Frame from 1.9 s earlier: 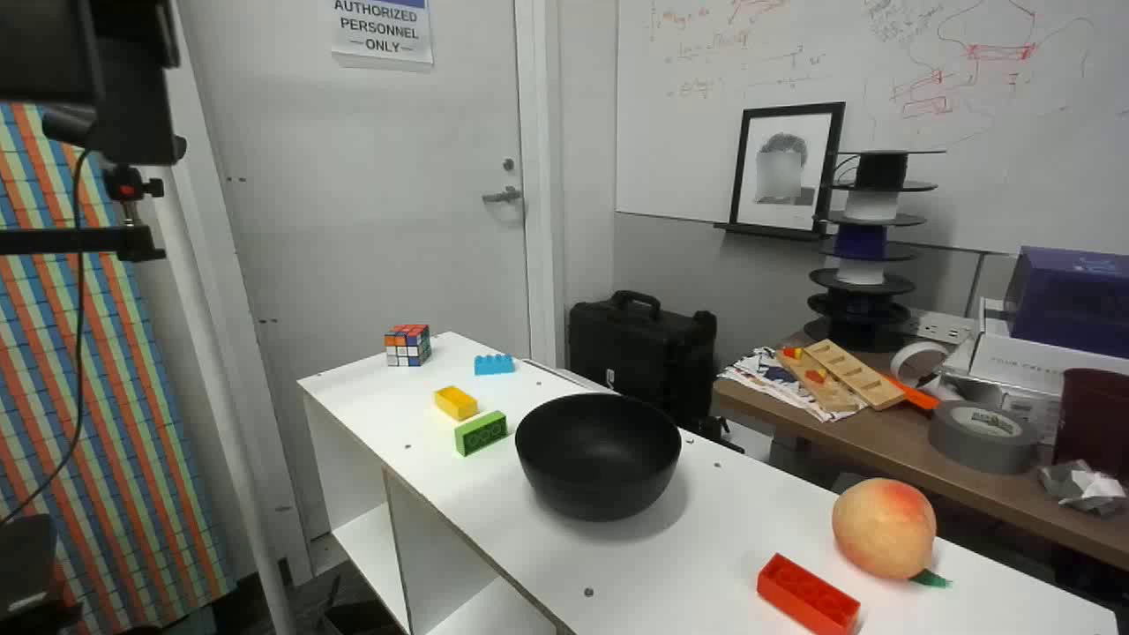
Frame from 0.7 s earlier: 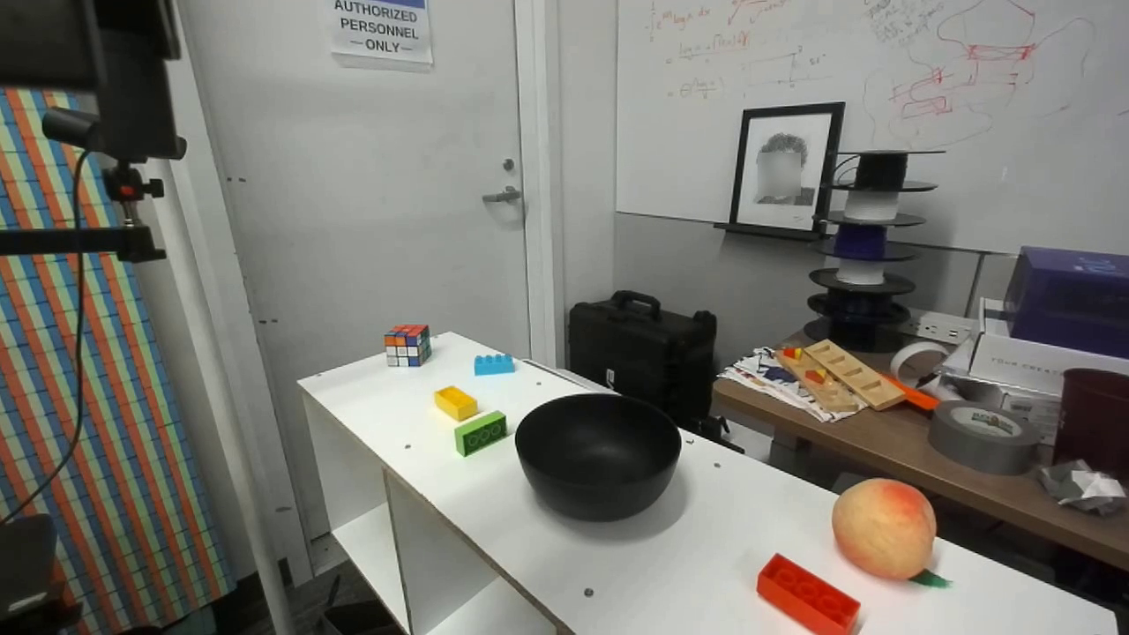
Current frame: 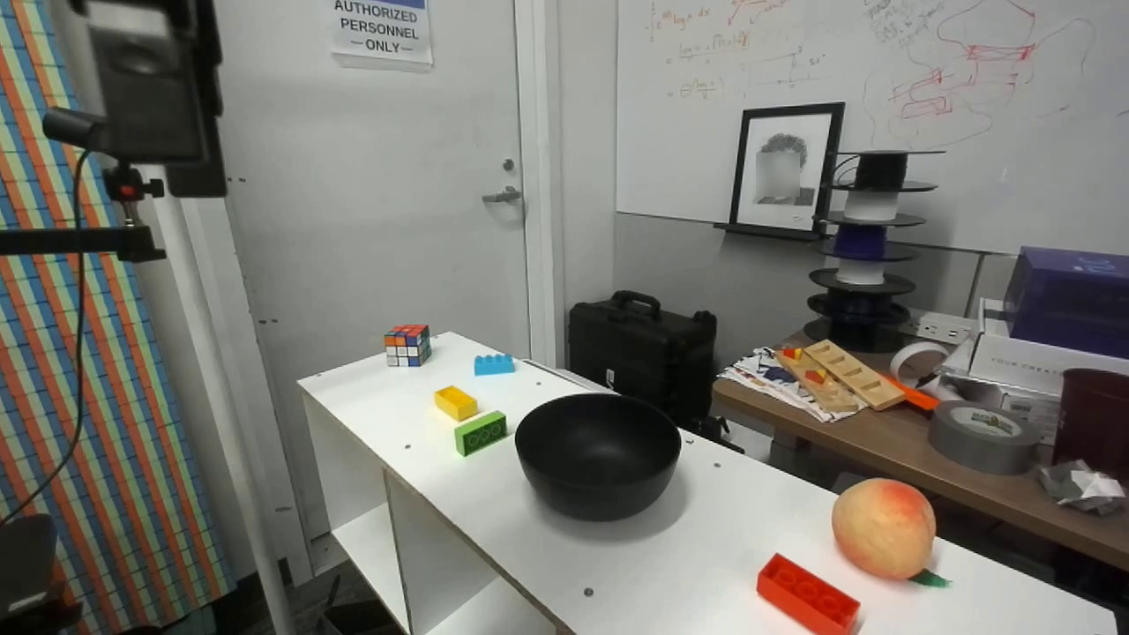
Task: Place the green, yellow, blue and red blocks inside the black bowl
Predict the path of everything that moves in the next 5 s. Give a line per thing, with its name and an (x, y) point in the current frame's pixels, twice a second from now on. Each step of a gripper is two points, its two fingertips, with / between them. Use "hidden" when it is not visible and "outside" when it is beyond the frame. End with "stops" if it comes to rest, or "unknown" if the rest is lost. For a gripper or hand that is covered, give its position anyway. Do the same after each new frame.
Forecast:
green block: (480, 432) (480, 432) (480, 432) (480, 432) (480, 432) (479, 433) (474, 437) (489, 419) (537, 370) (570, 411) (601, 465)
gripper: (169, 154)/(202, 194) (373, 256)/(352, 256) (469, 336)/(436, 315) (483, 384)/(449, 358) (494, 427)/(458, 405) (496, 449)/(466, 432) (481, 446)/(470, 440) (492, 439)/(484, 430) (539, 384)/(534, 371) (590, 394)/(579, 378) (568, 382)/(545, 360)

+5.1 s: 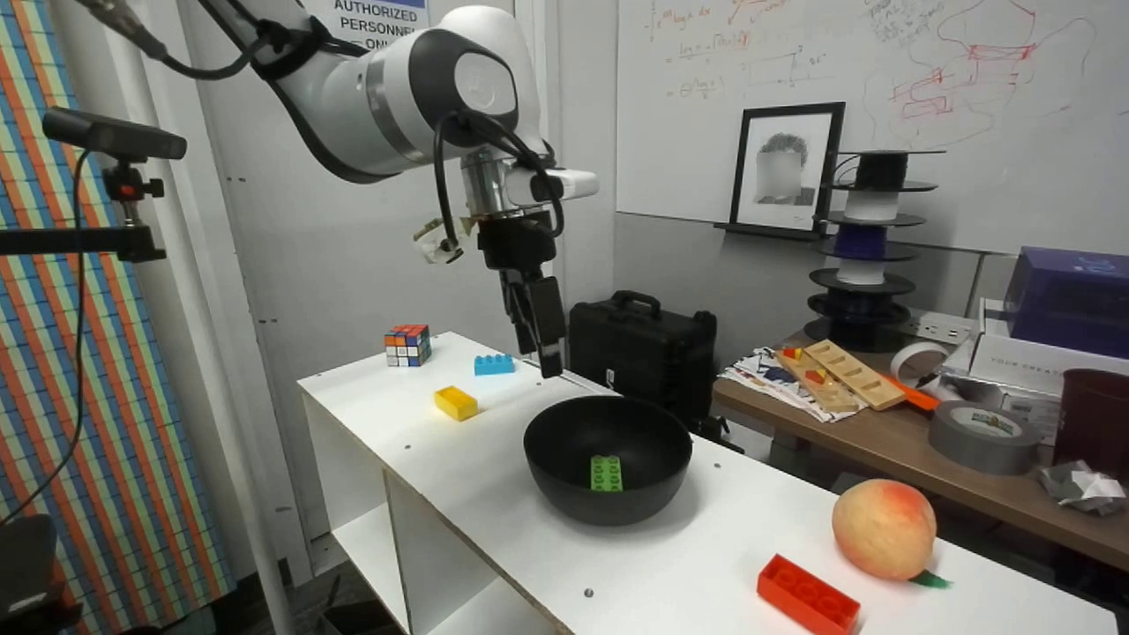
yellow block: (455, 402) (455, 402) (455, 402) (458, 400) (473, 390) (488, 380) (525, 377) (589, 401) (625, 463) (630, 471) (630, 471)
gripper: (555, 376)/(532, 355) (464, 355)/(461, 336) (451, 388)/(468, 366) (450, 408)/(471, 385) (456, 416)/(472, 398) (472, 398)/(479, 390) (520, 383)/(529, 373) (590, 408)/(601, 395) (581, 397)/(593, 373) (490, 342)/(489, 328) (480, 328)/(467, 316)

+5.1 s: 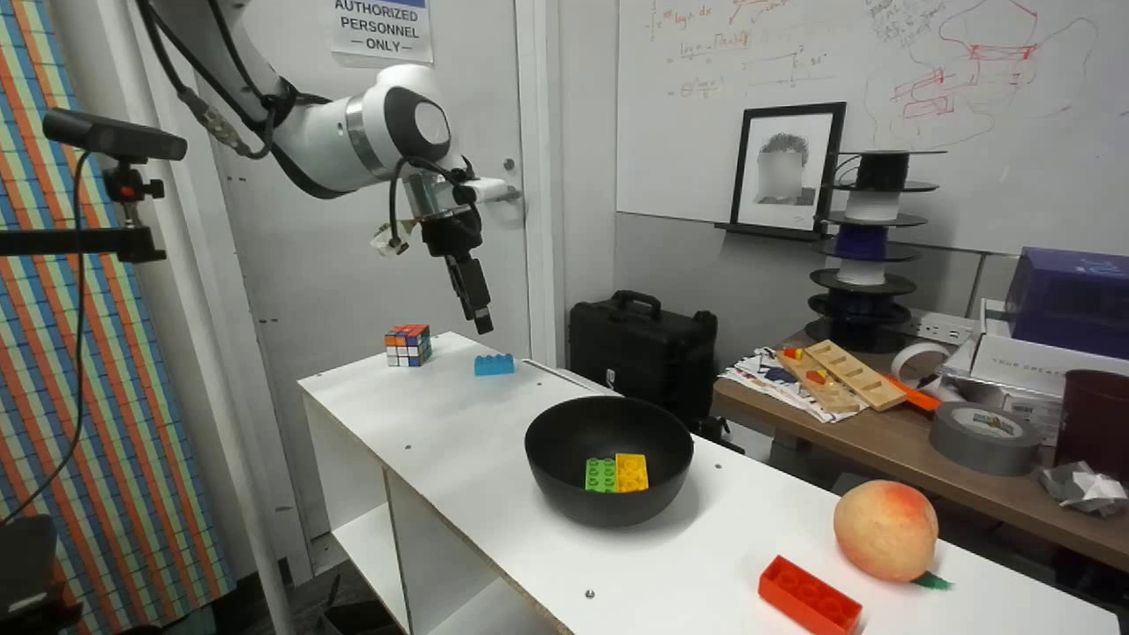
blue block: (494, 365) (494, 365) (494, 365) (494, 365) (494, 365) (501, 362) (522, 346) (576, 376) (628, 441) (618, 459) (607, 478)
gripper: (486, 331)/(474, 319) (514, 357)/(502, 342) (501, 358)/(488, 343) (494, 369)/(479, 356) (494, 376)/(481, 363) (493, 373)/(488, 368) (512, 344)/(506, 340) (553, 347)/(547, 342) (612, 436)/(605, 426) (658, 458)/(643, 418) (712, 558)/(727, 481)

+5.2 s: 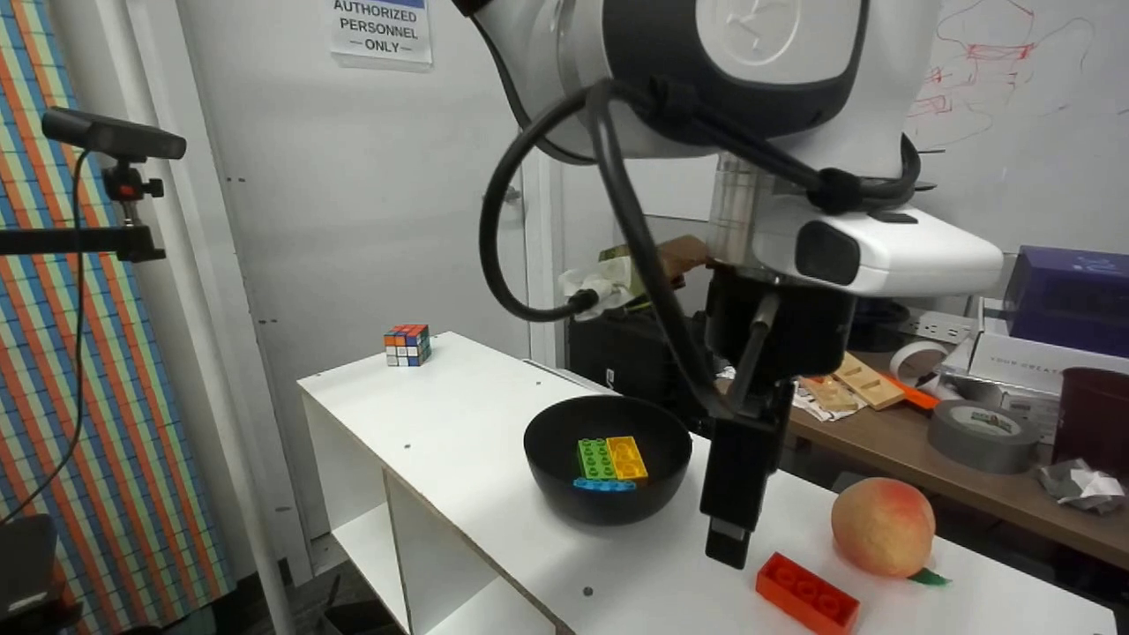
red block: (808, 596) (808, 596) (808, 596) (808, 596) (808, 598) (796, 553) (752, 428) (625, 373) (563, 374) (592, 383) (601, 403)
gripper: (729, 563)/(751, 486) (761, 520)/(788, 460) (779, 586)/(806, 521) outside/(823, 566) outside/(811, 579) (784, 598)/(792, 572) (744, 448)/(748, 424) (612, 393)/(612, 370) (547, 396)/(544, 382) (589, 387)/(586, 375) (581, 405)/(573, 380)

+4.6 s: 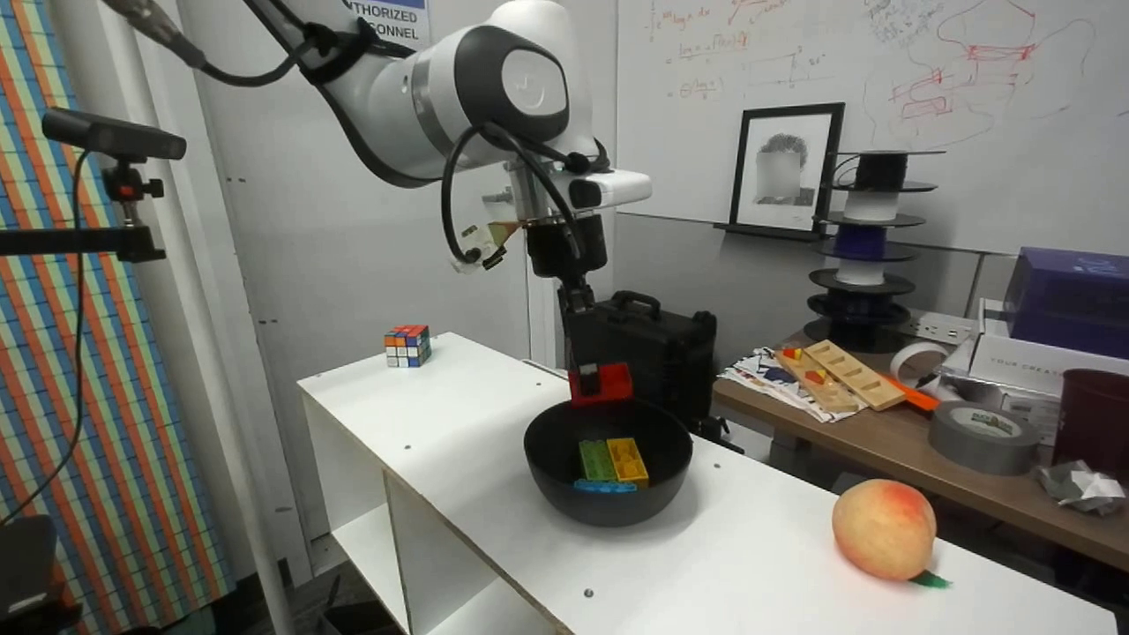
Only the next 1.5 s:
red block: (600, 385) (602, 407) (604, 430) (605, 444)
gripper: (593, 393)/(589, 379) (570, 404)/(560, 380) (538, 290)/(500, 300) unknown

